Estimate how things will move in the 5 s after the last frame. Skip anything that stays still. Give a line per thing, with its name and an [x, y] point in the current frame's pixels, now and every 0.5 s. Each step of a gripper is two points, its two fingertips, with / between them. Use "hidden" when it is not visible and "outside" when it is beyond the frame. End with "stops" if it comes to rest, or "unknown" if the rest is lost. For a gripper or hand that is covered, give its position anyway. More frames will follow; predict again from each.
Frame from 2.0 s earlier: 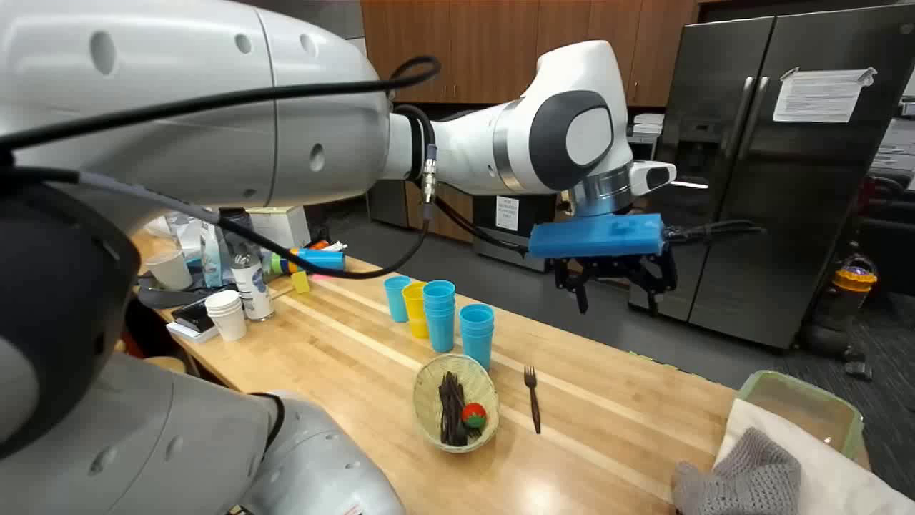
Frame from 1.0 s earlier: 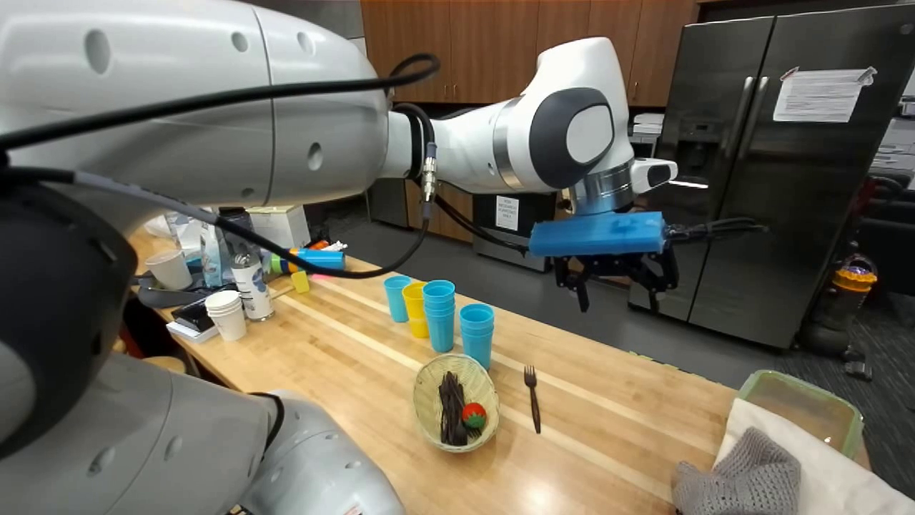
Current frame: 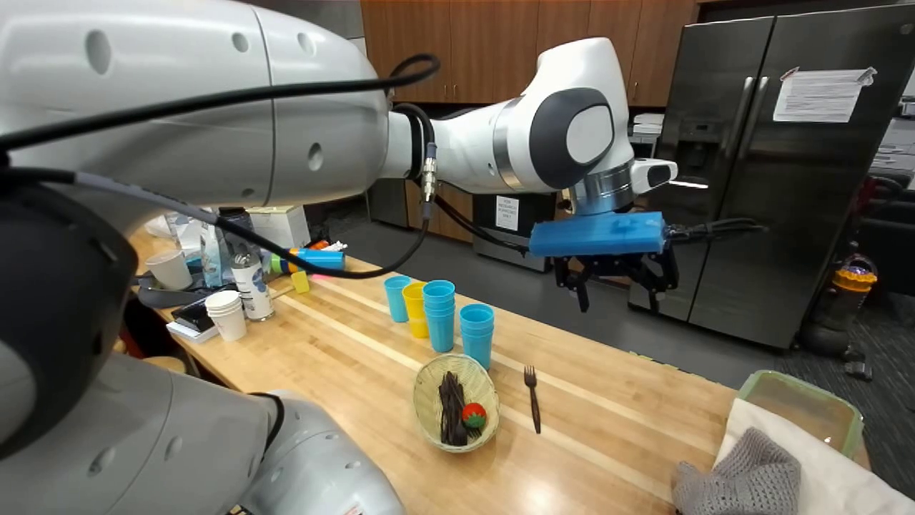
gripper: [655, 315]/[590, 312] [655, 315]/[590, 312] [655, 315]/[590, 312] [654, 316]/[589, 312] [634, 329]/[572, 325] [590, 334]/[535, 331] [550, 324]/[502, 324] [540, 340]/[494, 340] stops

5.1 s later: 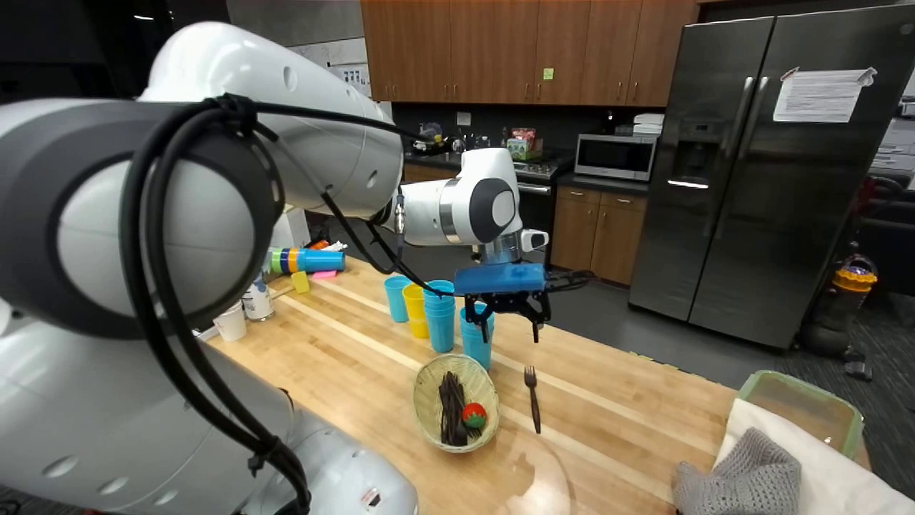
red toy strawberry: [473, 416] [473, 416] [470, 417] [465, 417] [458, 421] [450, 425] [450, 425] [454, 425] [458, 425] [459, 431] [457, 433]
black plastic fork: [452, 408] [452, 408] [449, 408] [446, 408] [442, 408] [438, 409] [439, 409] [444, 406] [451, 401] [458, 381] [462, 340]
black plastic fork: [457, 408] [457, 408] [455, 408] [452, 409] [447, 409] [443, 409] [443, 409] [450, 405] [459, 400] [470, 388] [468, 386]
gripper: [536, 342]/[490, 342] [504, 345]/[460, 346] [470, 372]/[430, 366] [463, 389]/[424, 379] [463, 387]/[432, 378] [464, 388]/[433, 380] [461, 391]/[436, 384] [454, 392]/[444, 389] [469, 382]/[458, 380] [479, 352]/[467, 352] [483, 309]/[471, 311]

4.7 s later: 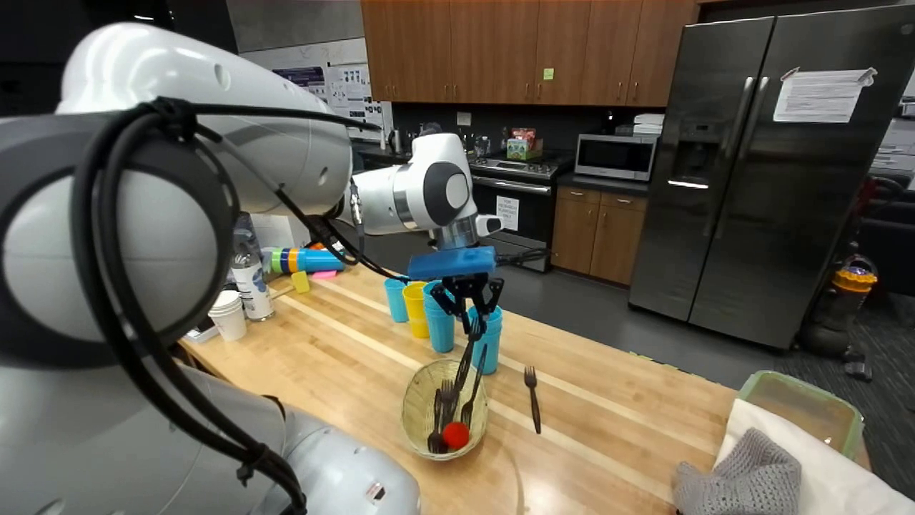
black plastic fork: [460, 370] [463, 313] [436, 284] [412, 263] [403, 261] [395, 261] [399, 257] [408, 256] [422, 260] [430, 262] [426, 266]
gripper: [483, 333]/[471, 334] [475, 287]/[464, 290] [443, 255]/[433, 260] [413, 252]/[404, 258] [405, 253]/[397, 258] [395, 255]/[387, 259] [397, 247]/[390, 251] [416, 235]/[408, 239] [434, 237]/[427, 241] [439, 241]/[432, 244] [437, 245]/[430, 248]

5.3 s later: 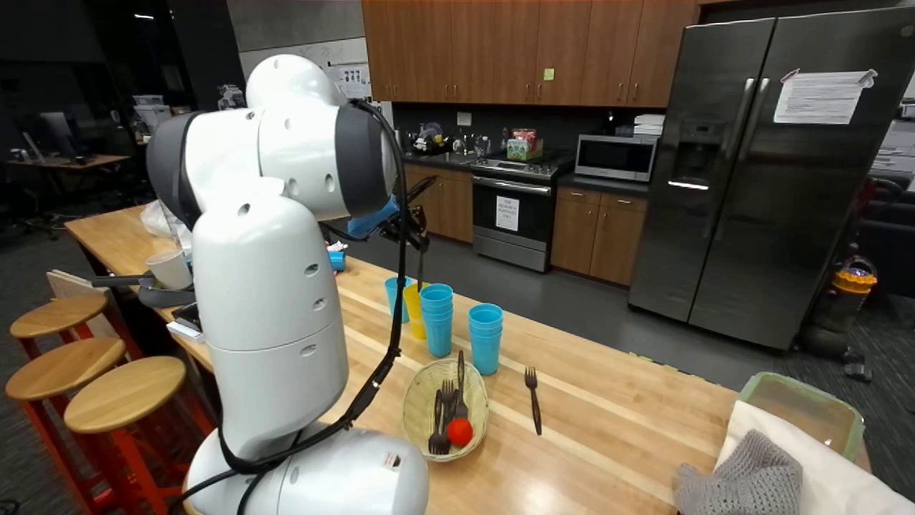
black plastic fork: [420, 269] [413, 261] [414, 260] [419, 267] [424, 273] [423, 285] [419, 300] stops
gripper: [429, 243]/[422, 247] [421, 228]/[414, 231] [422, 232]/[416, 234] [427, 244]/[422, 245] [431, 250]/[426, 251] [436, 251]/[424, 254] [435, 251]/[417, 257] [438, 253]/[416, 264] [441, 256]/[415, 269] [451, 269]/[421, 281] [453, 271]/[422, 283]

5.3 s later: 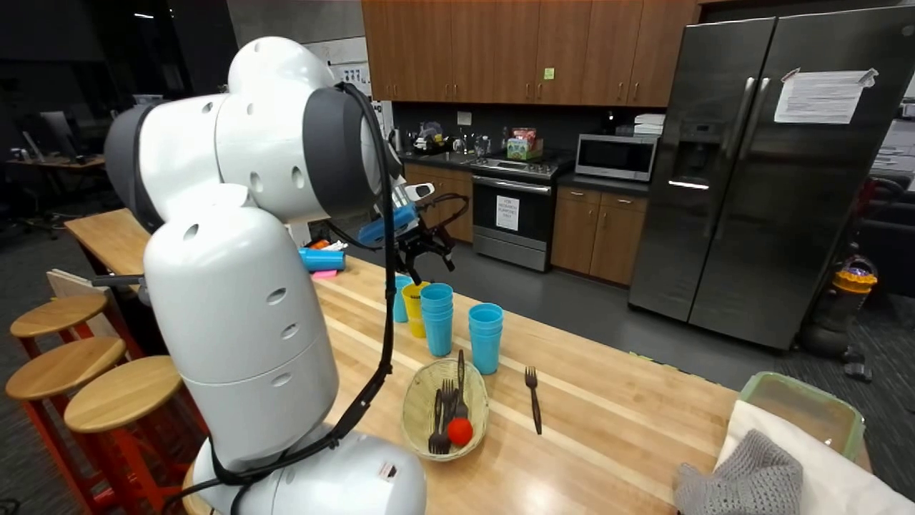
red toy strawberry: [459, 432] [459, 432] [459, 432] [459, 432] [459, 432] [459, 432] [459, 432] [459, 430] [461, 422] [462, 413] [462, 391]
bundle of black forks: [442, 418] [442, 418] [442, 418] [442, 418] [442, 418] [442, 418] [442, 418] [442, 417] [444, 411] [445, 405] [443, 396]
gripper: [453, 272]/[422, 284] [466, 290]/[435, 299] [460, 305]/[433, 301] [463, 303]/[441, 295] [469, 310]/[455, 294] [462, 348]/[449, 330] [453, 373]/[434, 355] [469, 377]/[447, 364] [475, 374]/[447, 367] stops

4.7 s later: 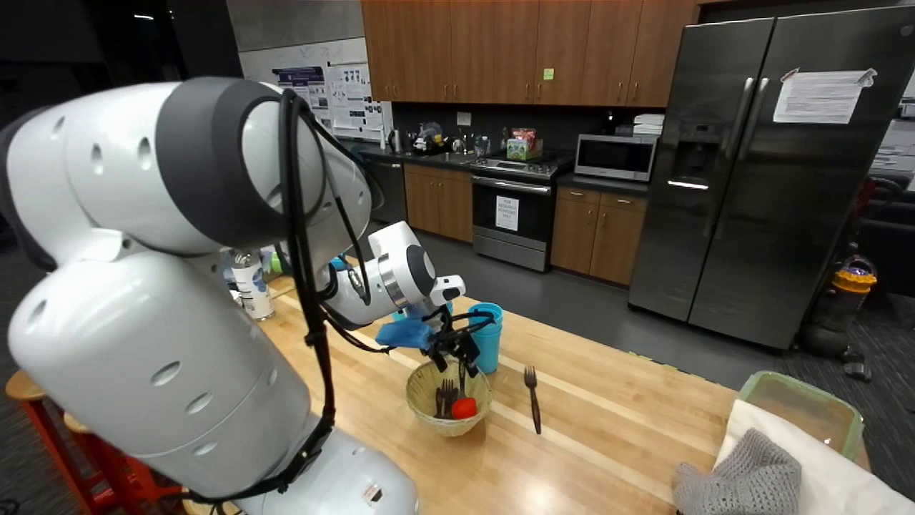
woven basket: [449, 398] [437, 387] [422, 385] [420, 393] stops
red toy strawberry: [463, 409] [457, 388] [449, 390] [449, 392] [445, 400] stops
black plastic fork: [462, 382] [456, 377] [455, 373] [459, 365] [460, 348] [466, 325] [474, 289] [482, 268] [489, 251] [494, 243] [497, 237]
bundle of black forks: [446, 402] [434, 393] [417, 395] [416, 403] stops
gripper: [475, 375]/[446, 370] [467, 377]/[455, 375] [462, 376]/[462, 376] [470, 369]/[470, 369] [472, 349]/[472, 349] [476, 324]/[476, 324] [485, 288]/[485, 288] [493, 258]/[492, 258] [501, 252]/[501, 252] [506, 235]/[506, 235] [514, 243]/[514, 243]

